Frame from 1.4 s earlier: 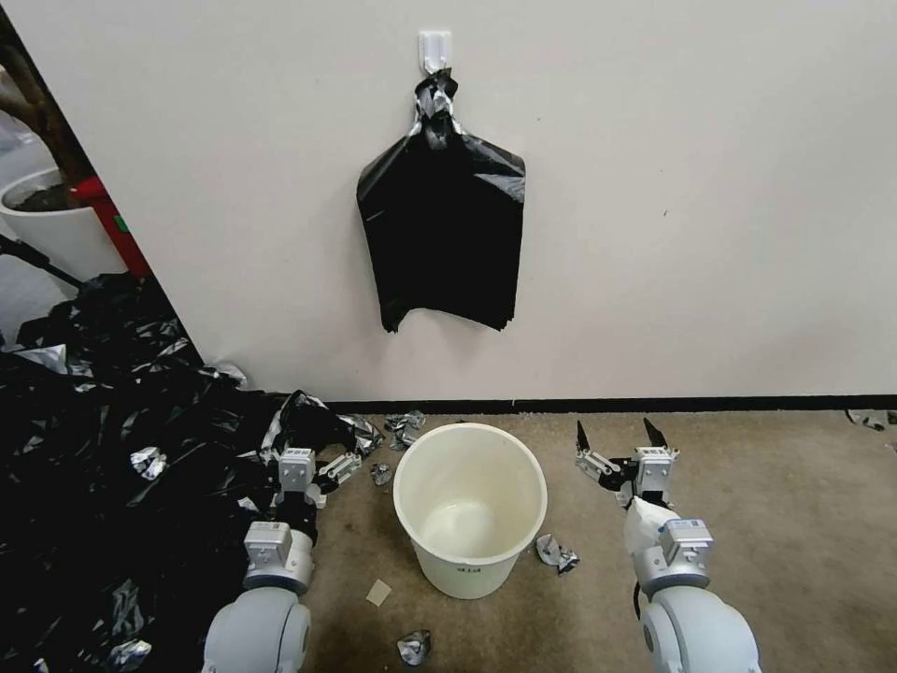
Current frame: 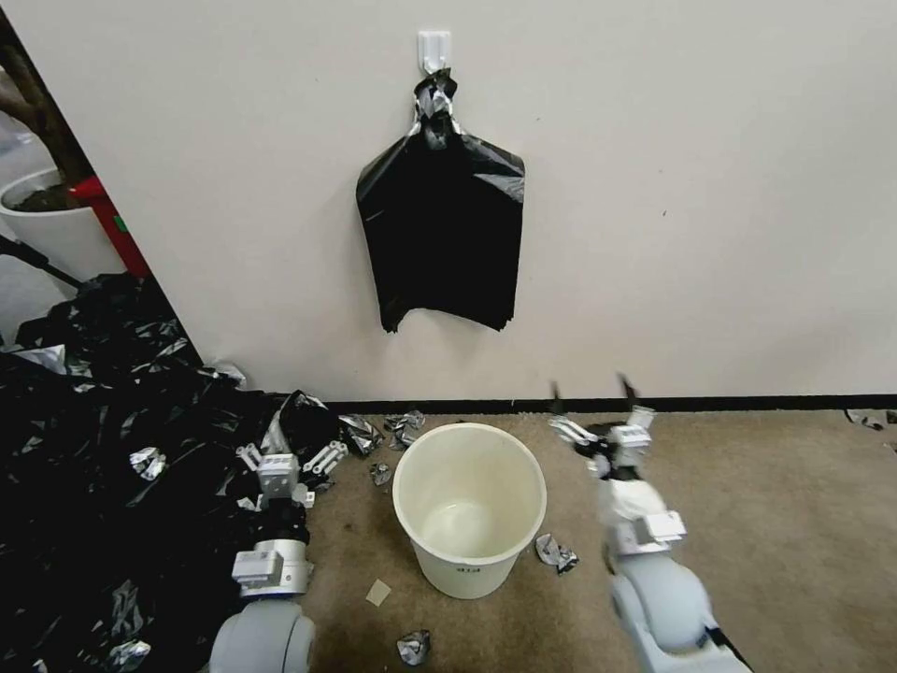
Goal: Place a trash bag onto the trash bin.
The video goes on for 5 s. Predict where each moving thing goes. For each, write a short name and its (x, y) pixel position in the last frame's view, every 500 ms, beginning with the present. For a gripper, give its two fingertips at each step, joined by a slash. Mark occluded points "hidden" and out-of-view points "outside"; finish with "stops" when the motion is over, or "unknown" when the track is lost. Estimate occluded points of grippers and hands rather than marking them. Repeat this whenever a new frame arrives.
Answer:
robot's left gripper: (269, 411)/(338, 411) (243, 436)/(312, 420) (229, 442)/(301, 427) (226, 441)/(300, 426) (217, 438)/(292, 422) (219, 442)/(294, 427) (221, 444)/(295, 428) (222, 446)/(295, 429) (218, 438)/(289, 420) (236, 362)/(310, 362) (299, 195)/(369, 248)
robot's right gripper: (624, 378)/(558, 386) (461, 245)/(426, 225) (438, 139)/(403, 103) (452, 157)/(417, 125) (451, 125)/(426, 100) (438, 116)/(425, 104) (436, 105)/(435, 105) (413, 142)/(413, 141) (418, 284)/(418, 284) (423, 322)/(423, 322) (426, 287)/(426, 287)

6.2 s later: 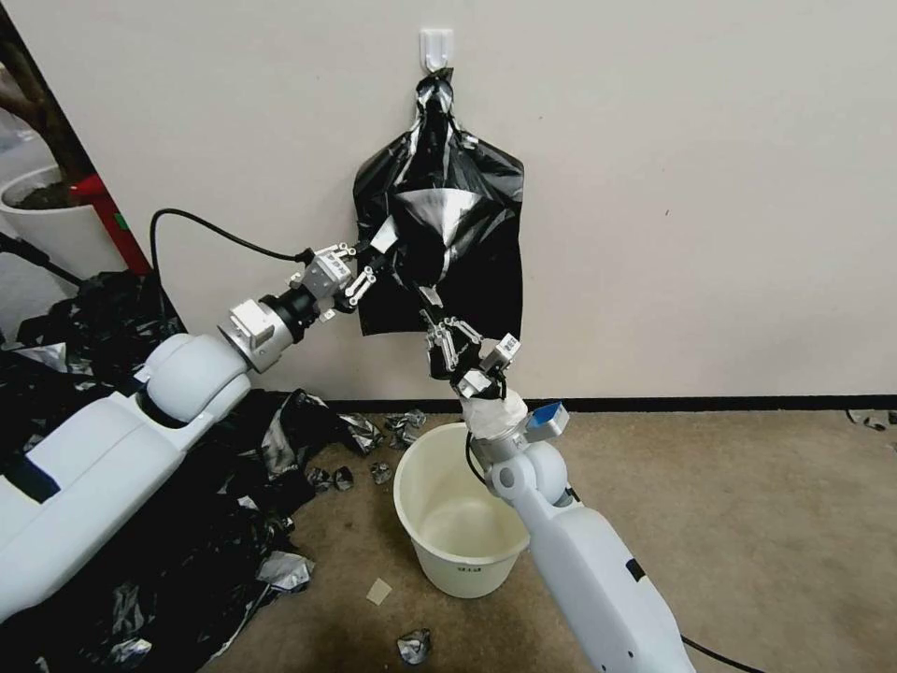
black trash bag: (440, 237) (437, 233) (437, 234) (437, 234) (436, 234) (439, 242) (445, 287) (454, 371) (468, 432) (469, 447) (470, 473)
robot's left gripper: (386, 237)/(396, 249) (401, 238)/(401, 238) (409, 244)/(409, 244) (412, 243)/(412, 243) (409, 244)/(409, 244) (402, 247)/(403, 247) (387, 295)/(388, 295) (405, 322)/(406, 322) (429, 391)/(429, 391) (442, 424)/(442, 424) (425, 471)/(425, 471)
robot's right gripper: (414, 286)/(414, 286) (512, 255)/(488, 263) (515, 214)/(466, 268) (505, 190)/(467, 255) (491, 206)/(473, 241) (498, 234)/(497, 235) (494, 301)/(494, 301) (499, 330)/(498, 330) (513, 369)/(513, 369) (509, 390)/(509, 390) (523, 463)/(523, 463)

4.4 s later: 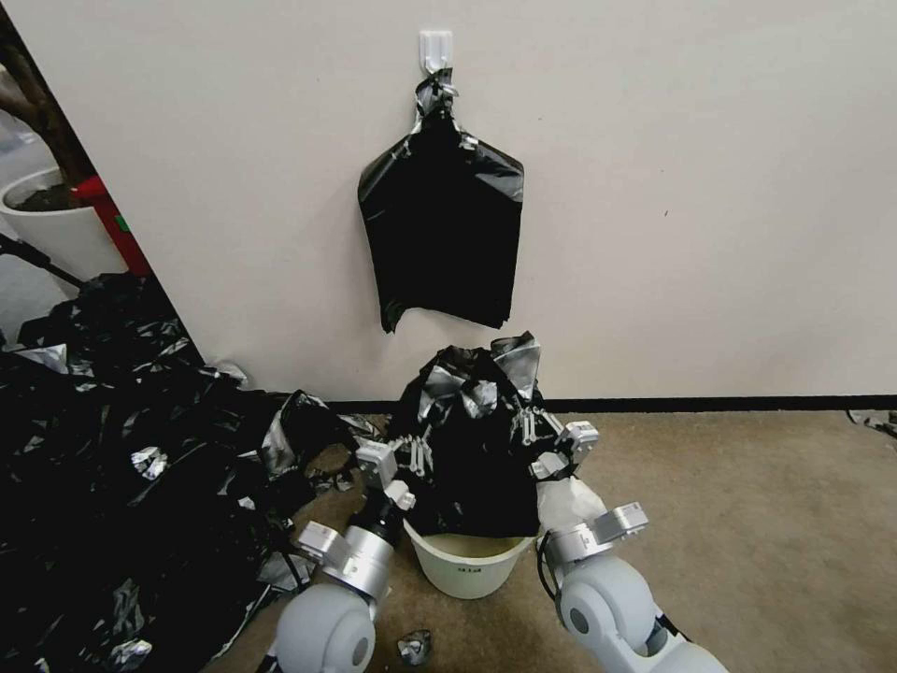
black trash bag: (468, 439) (471, 473) (468, 474) (473, 484) (477, 494) (476, 515) (475, 529) (478, 535) (478, 539) stops
robot's left gripper: (436, 411)/(437, 411) (430, 469)/(430, 469) (403, 481)/(403, 481) (416, 481)/(416, 481) (396, 505)/(396, 505) (385, 538)/(385, 538) (391, 552)/(391, 552) (390, 552)/(391, 552) (346, 514)/(382, 519) (329, 440)/(400, 455) (267, 396)/(339, 389)
robot's right gripper: (512, 380)/(511, 380) (524, 456)/(524, 456) (518, 491)/(518, 491) (523, 468)/(523, 468) (542, 518)/(541, 518) (538, 557)/(538, 557) (542, 552)/(542, 552) (546, 549)/(541, 550) (569, 571)/(528, 580) (567, 451)/(501, 458) (523, 428)/(482, 444)

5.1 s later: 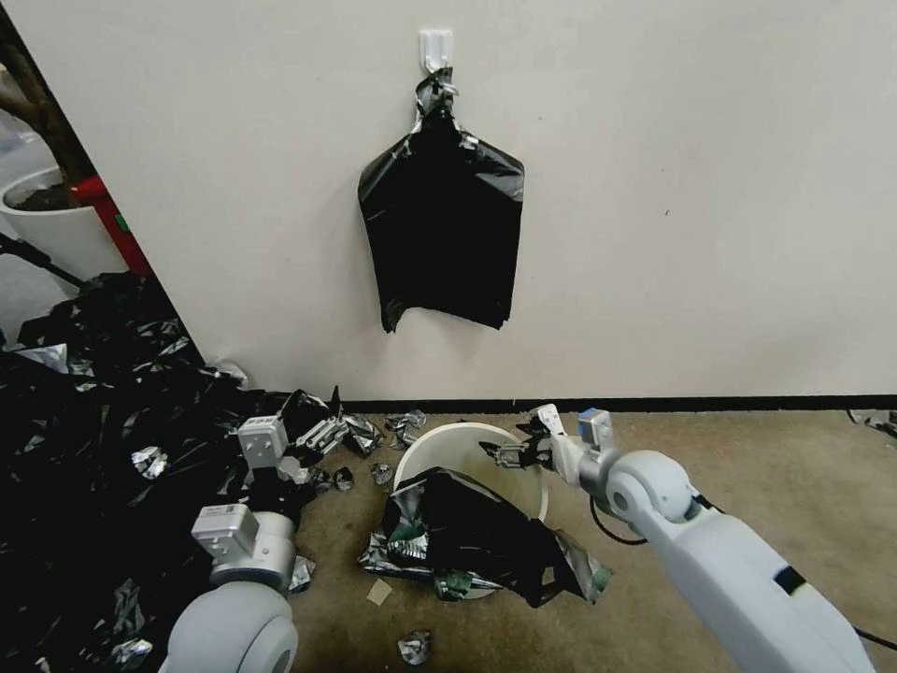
black trash bag: (474, 543) (459, 505) (445, 468) (443, 450) (443, 452) (443, 452) (443, 449) (441, 450) (439, 448) (452, 441) (460, 435)
white trash bin: (469, 508) (472, 488) (474, 468) (482, 457) (485, 459) (485, 459) (485, 459) (485, 459) (478, 460) (472, 482) (464, 487)
robot's left gripper: (266, 400)/(338, 392) (266, 412)/(336, 401) (267, 421)/(336, 408) (267, 431)/(335, 416) (253, 435)/(316, 416) (297, 412)/(348, 393) (374, 430)/(420, 416) (404, 449)/(447, 435) (422, 454)/(442, 449) (411, 456)/(412, 456) (418, 452)/(419, 452)
robot's right gripper: (516, 426)/(481, 443) (512, 429)/(495, 435) (541, 441)/(539, 440) (556, 425)/(545, 423) (483, 420)/(445, 424) (471, 429)/(430, 429) (466, 422)/(455, 421) (466, 417)/(465, 417) (471, 414)/(471, 414) (496, 393)/(496, 393) (553, 402)/(552, 402)

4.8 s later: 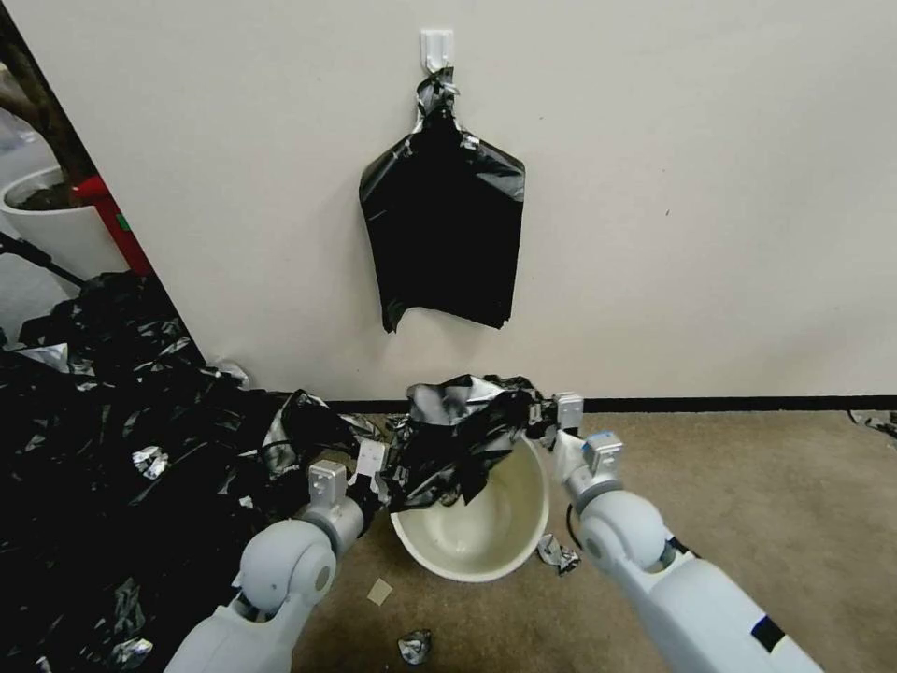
white trash bin: (468, 498) (457, 471) (449, 447) (448, 433) (448, 434) (451, 430) (453, 427) (454, 426) (455, 421) (454, 419) (454, 432)
robot's left gripper: (414, 457)/(416, 458) (405, 416)/(407, 417) (393, 410)/(394, 410) (388, 413)/(389, 413) (388, 408)/(389, 408) (389, 408)/(391, 408) (384, 408)/(385, 407) (384, 404)/(385, 404) (393, 405)/(394, 405) (386, 399)/(387, 399) (388, 406)/(389, 406)
robot's right gripper: (526, 386)/(526, 387) (531, 463)/(530, 463) (497, 492)/(486, 493) (535, 494)/(491, 505) (512, 484)/(455, 510) (501, 458)/(466, 487) (470, 476)/(462, 483) (457, 493)/(457, 493) (478, 480)/(478, 481) (492, 527)/(487, 550) (479, 465)/(464, 505)

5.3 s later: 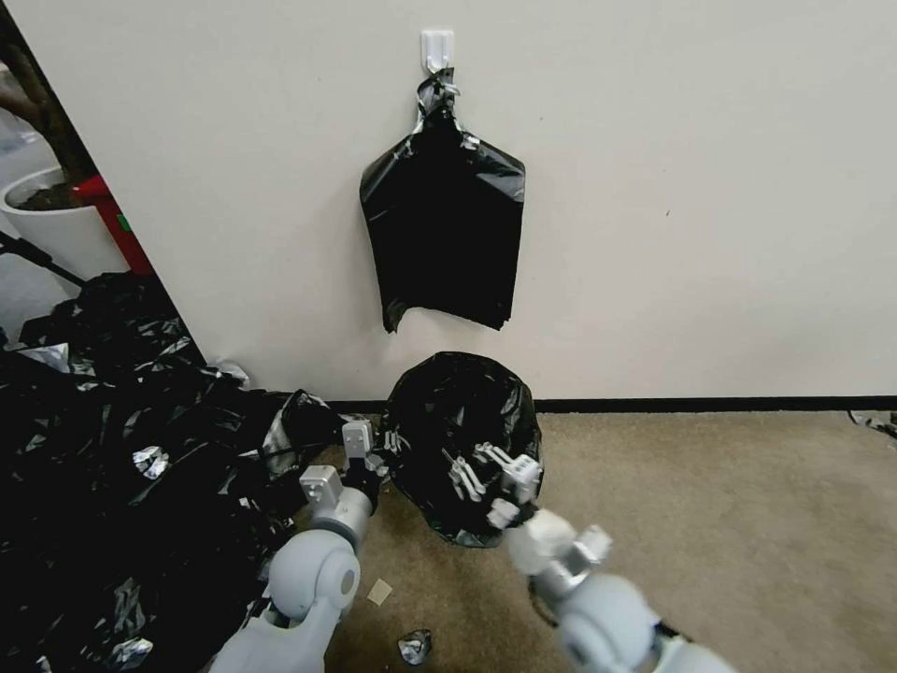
black trash bag: (462, 447) (467, 453) (472, 457) (474, 458) (477, 460) (485, 471) (495, 485) (500, 488) (503, 487) stops
white trash bin: (462, 444) (467, 452) (472, 459) (474, 460) (477, 461) (485, 472) (495, 487) (500, 489) (503, 489) stops
robot's left gripper: (399, 416)/(401, 416) (409, 419)/(410, 419) (410, 420)/(411, 420) (412, 421)/(414, 421) (416, 420)/(417, 420) (418, 421)/(420, 421) (429, 436)/(431, 437) (432, 439)/(434, 439) (434, 437)/(436, 437) (440, 435)/(442, 436) (443, 439)/(444, 439)
robot's right gripper: (445, 422)/(435, 428) (455, 416)/(455, 416) (476, 424)/(476, 424) (481, 421)/(480, 421) (467, 444)/(467, 444) (492, 439)/(492, 439) (493, 443)/(492, 443) (499, 441)/(499, 441) (480, 460)/(480, 460) (509, 444)/(509, 444) (479, 473)/(479, 473)

